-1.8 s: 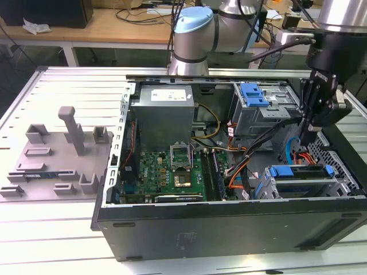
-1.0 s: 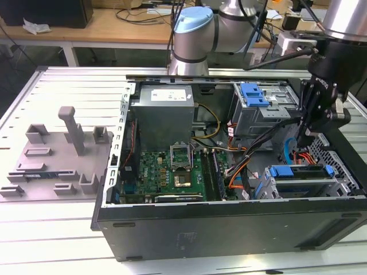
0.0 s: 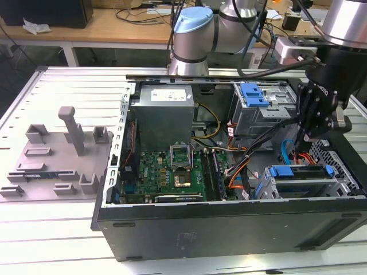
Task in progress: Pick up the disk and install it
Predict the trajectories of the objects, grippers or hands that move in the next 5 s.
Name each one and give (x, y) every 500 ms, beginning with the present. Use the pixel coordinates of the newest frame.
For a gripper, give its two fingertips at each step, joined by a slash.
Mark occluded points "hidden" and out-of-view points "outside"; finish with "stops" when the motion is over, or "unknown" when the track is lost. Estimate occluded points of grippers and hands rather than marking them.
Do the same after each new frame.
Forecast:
gripper: (302, 146)/(303, 149) (303, 147)/(304, 150) (305, 151)/(306, 154) (307, 156)/(309, 159) (308, 157)/(310, 160) (308, 157)/(310, 160) (309, 158)/(310, 161) (309, 159)/(310, 162) stops

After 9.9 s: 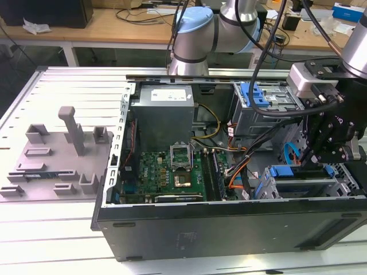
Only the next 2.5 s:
gripper: (308, 163)/(310, 166) (308, 163)/(309, 167) (307, 164)/(309, 168) (308, 160)/(311, 167) (312, 148)/(318, 158) (315, 145)/(315, 145)

